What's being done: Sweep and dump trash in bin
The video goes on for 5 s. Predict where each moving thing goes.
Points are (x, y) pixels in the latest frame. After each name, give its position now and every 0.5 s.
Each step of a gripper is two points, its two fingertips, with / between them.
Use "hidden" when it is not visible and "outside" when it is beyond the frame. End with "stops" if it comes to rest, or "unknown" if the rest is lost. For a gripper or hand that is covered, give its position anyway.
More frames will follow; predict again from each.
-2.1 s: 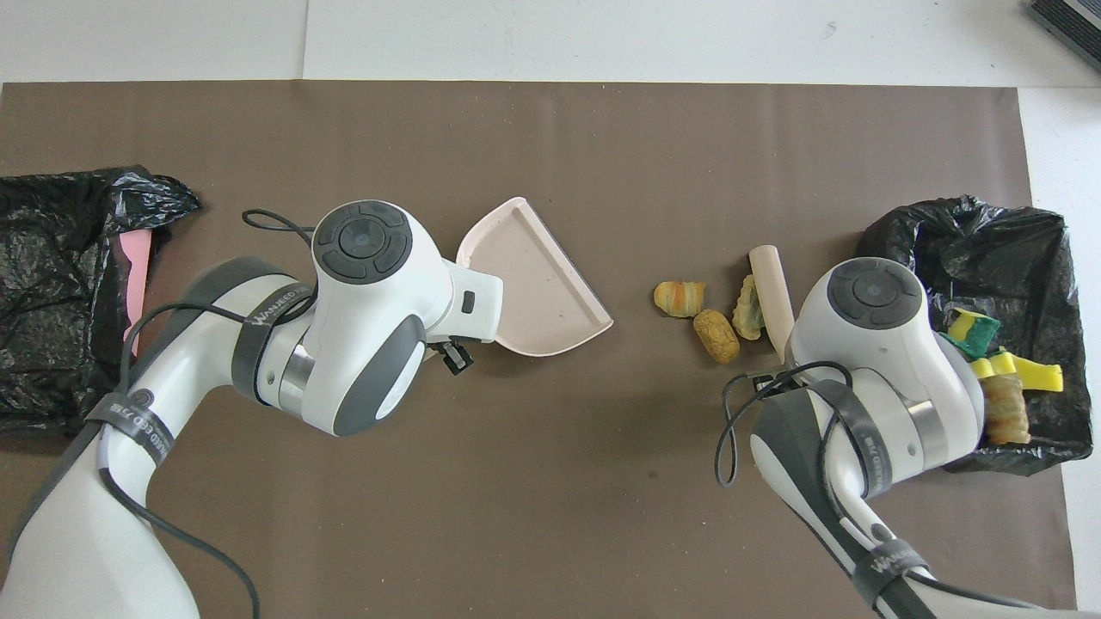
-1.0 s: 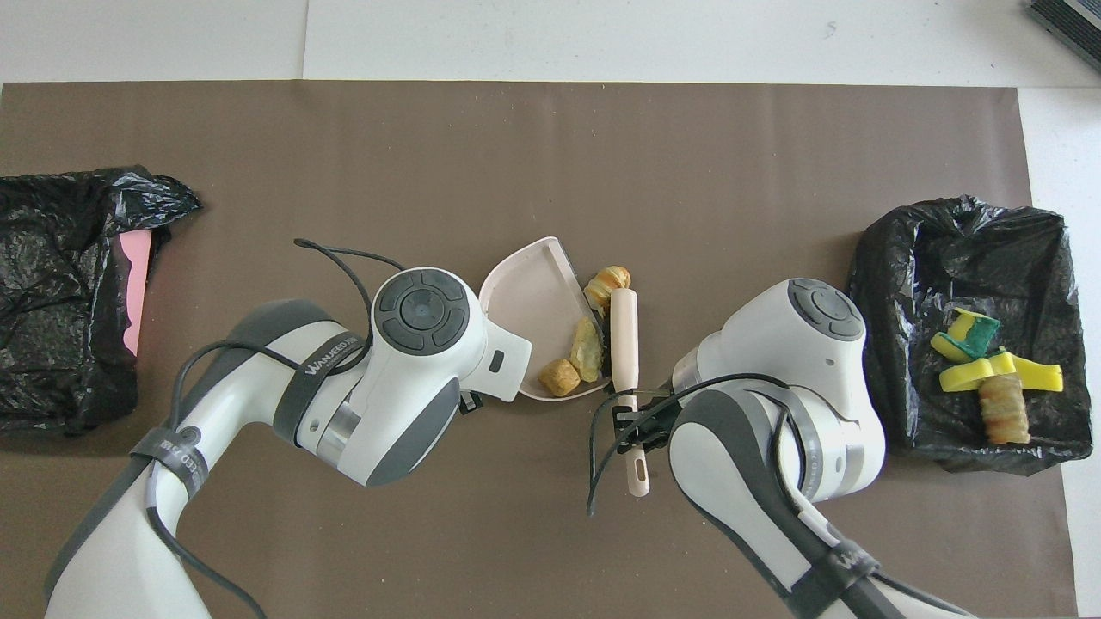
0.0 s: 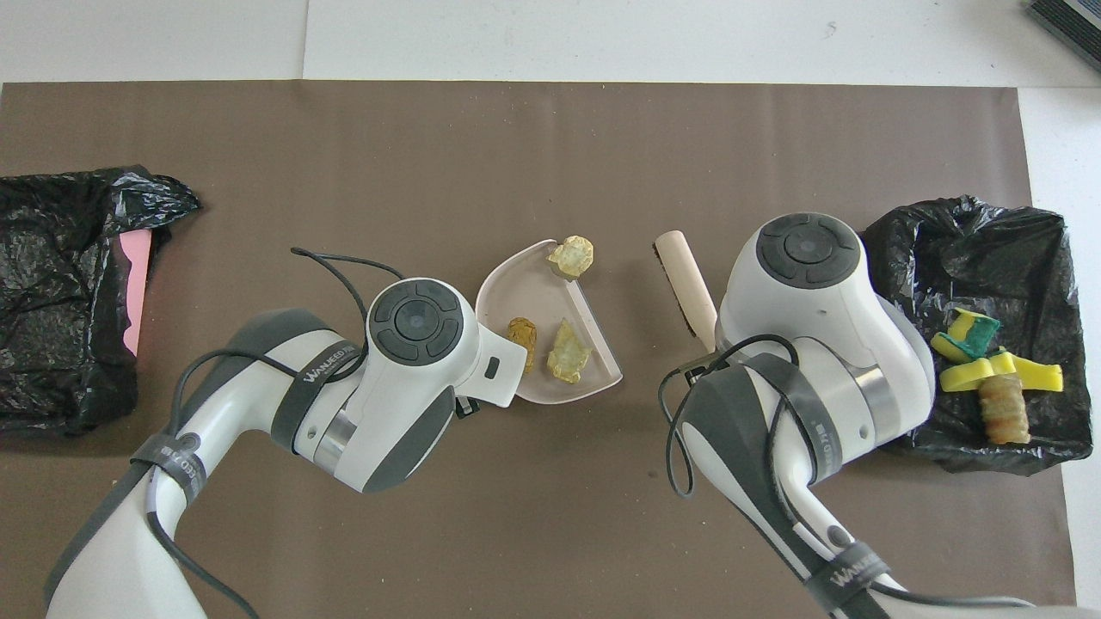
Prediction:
pale pink dustpan: (533, 327) (533, 327) (532, 327) (507, 321) (395, 298) (212, 295) (56, 322) (5, 358) hidden hidden hidden
beige hand brush: (707, 320) (657, 315) (598, 335) (626, 372) (602, 455) (594, 490) (591, 497) stops
striped croissant piece: (573, 256) (575, 258) (526, 271) (504, 263) (394, 235) (260, 222) hidden hidden (28, 309) stops
golden brown nugget: (521, 340) (521, 340) (520, 340) (495, 336) (379, 316) (248, 308) hidden hidden (3, 349) stops
pale yellow dumpling: (568, 352) (568, 352) (554, 356) (527, 353) (417, 335) (231, 335) (56, 362) hidden (10, 383) stops
robot's left gripper: (457, 378)/(448, 358) (457, 378)/(448, 358) (457, 378)/(448, 358) (443, 370)/(435, 349) (301, 342)/(293, 318) (71, 345)/(62, 321) outside outside outside outside outside
robot's right gripper: (742, 377)/(724, 383) (688, 364)/(673, 373) (629, 401)/(613, 408) (675, 435)/(655, 439) (619, 546)/(598, 547) (605, 567)/(586, 567) (602, 570)/(584, 571) (605, 571)/(580, 572) (625, 547)/(557, 551) (643, 509)/(571, 511) (651, 503)/(576, 507)

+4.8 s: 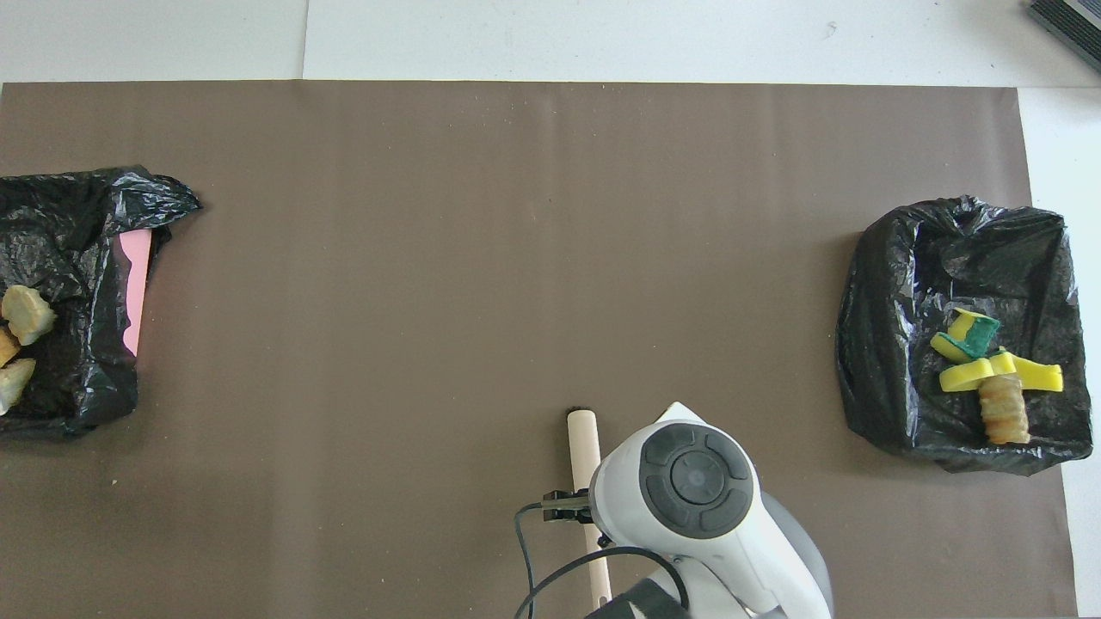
pale pink dustpan: hidden (138, 279) (307, 256) (450, 229) (515, 213) (544, 217) (562, 226) stops
robot's left gripper: outside (35, 359)/(14, 341) (271, 341)/(247, 331) (456, 312)/(432, 311) (531, 298)/(508, 297) (563, 287)/(540, 287) (584, 292)/(562, 294) (594, 278)/(542, 283) (463, 254)/(389, 260) (218, 273)/(126, 262) (81, 323)/outside
robot's right gripper: (645, 505)/(571, 508) (696, 474)/(618, 474) (863, 381)/(775, 383) (1033, 327)/(938, 332) (1096, 303)/(995, 306) outside/(1002, 314) stops

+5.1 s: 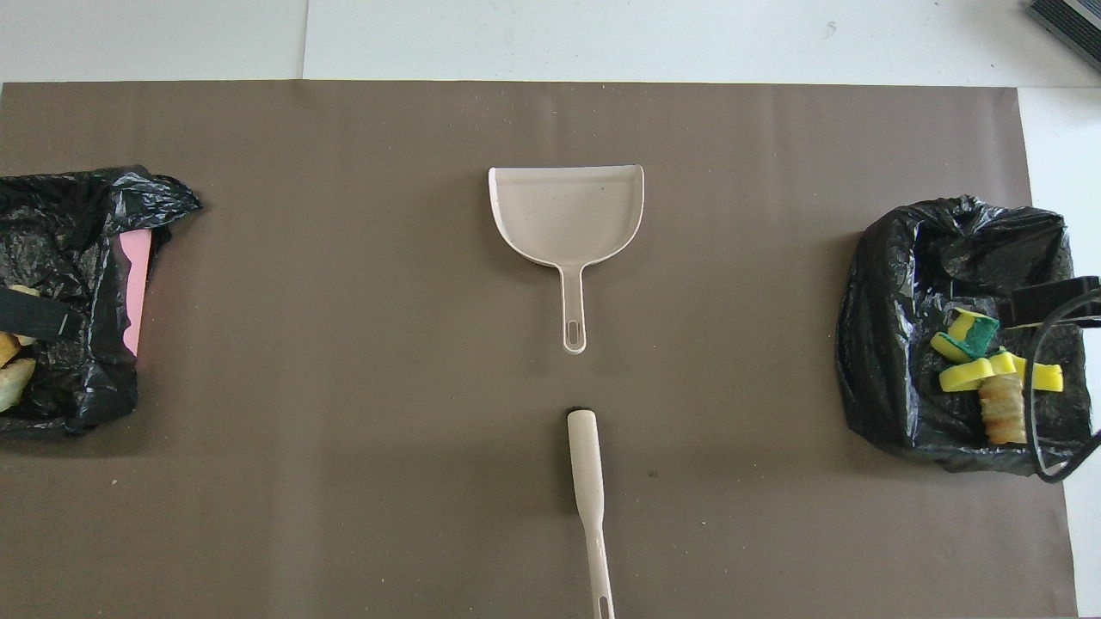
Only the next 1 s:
robot's left gripper: (66, 326)/outside (41, 324)/outside (32, 324)/outside

